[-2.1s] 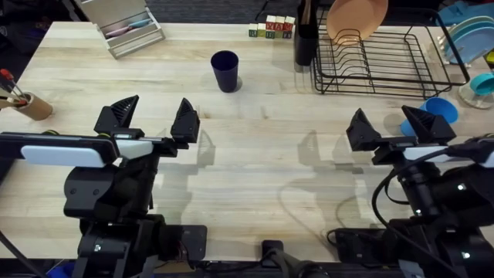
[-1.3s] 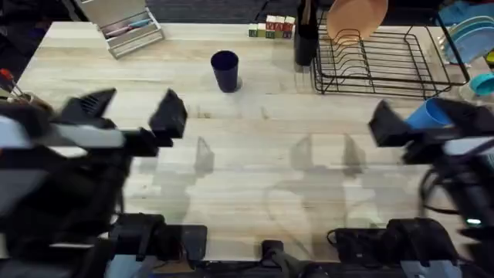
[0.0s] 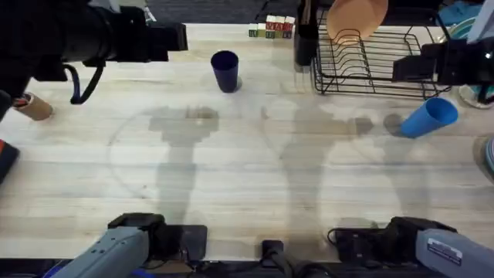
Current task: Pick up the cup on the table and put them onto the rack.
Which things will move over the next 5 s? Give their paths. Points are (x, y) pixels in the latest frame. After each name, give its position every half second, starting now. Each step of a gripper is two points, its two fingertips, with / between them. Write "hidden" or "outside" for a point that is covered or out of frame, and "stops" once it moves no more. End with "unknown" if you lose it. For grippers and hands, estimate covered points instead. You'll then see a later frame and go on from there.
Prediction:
light blue cup: (429, 117) (428, 120) (427, 123) (416, 114) (391, 88) (366, 63) (348, 49) (342, 53) (341, 56) (339, 59) (338, 62)
robot's right gripper: (406, 72)/(460, 71) (426, 79)/(475, 93) (396, 100)/(435, 111) (446, 86)/(446, 86) (418, 1)/(418, 1) (349, 30)/(349, 30) (340, 39)/(340, 39) (328, 54)/(329, 54) (323, 58)/(330, 58) (322, 58)/(332, 58) (319, 43)/(331, 42)

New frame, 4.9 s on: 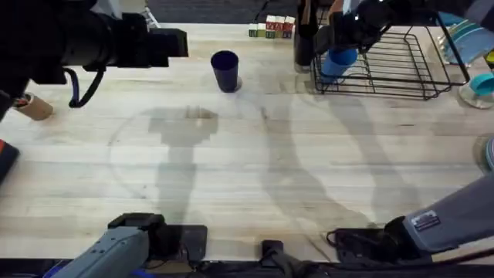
dark navy cup: (225, 71) (225, 71) (225, 71) (225, 71) (225, 71) (225, 71) (255, 39) (317, 19) (364, 34) (376, 29) (376, 50)
robot's right gripper: (321, 48)/(332, 47) (322, 22)/(352, 20) (290, 10)/(327, 8) (234, 35)/(270, 25) (222, 43)/(254, 37) (230, 61)/(245, 59) (249, 33)/(250, 33) (352, 3)/(352, 3) (386, 24)/(387, 24) (396, 14)/(397, 14) (395, 38)/(395, 38)

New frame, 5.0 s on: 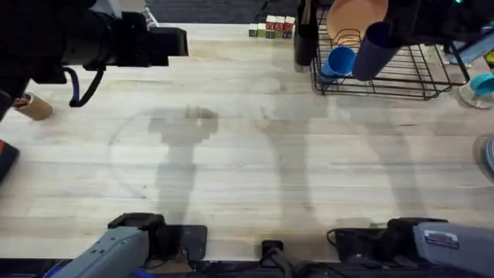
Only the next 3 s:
dark navy cup: (376, 50) (378, 39) (368, 42) (357, 45) (347, 50) (341, 60) (341, 60)
robot's right gripper: (395, 38)/(395, 38) (398, 28)/(398, 28) (380, 31)/(380, 31) (366, 37)/(367, 37) (364, 38)/(365, 38) (361, 37)/(368, 39) (379, 32)/(426, 36)

